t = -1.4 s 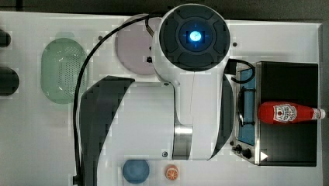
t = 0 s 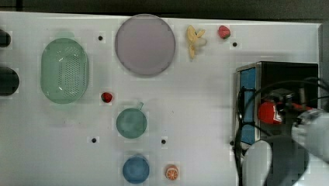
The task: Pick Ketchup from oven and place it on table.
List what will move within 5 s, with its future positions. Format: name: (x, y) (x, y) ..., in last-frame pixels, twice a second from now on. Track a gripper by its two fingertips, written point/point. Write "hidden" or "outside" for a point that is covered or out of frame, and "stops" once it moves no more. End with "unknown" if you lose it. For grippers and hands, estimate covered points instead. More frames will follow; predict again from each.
red ketchup bottle: (289, 113) (289, 113) (289, 112) (286, 107) (267, 102) (225, 103) (183, 104) (180, 105) stops
gripper: (281, 133)/(275, 101) (287, 127)/(283, 99) (280, 126)/(278, 100) (295, 123)/(295, 106) (264, 111)/(261, 93) (230, 100)/(224, 81) (176, 111)/(171, 94) (179, 120)/(176, 106) (179, 116)/(176, 104) (177, 116)/(170, 95) (180, 93)/(171, 64)

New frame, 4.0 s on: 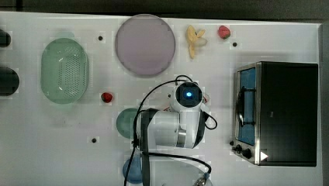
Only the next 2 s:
gripper: (179, 116)/(176, 104) (177, 116)/(170, 95) (180, 93)/(171, 64) (198, 106)/(187, 65) (191, 108)/(181, 73)

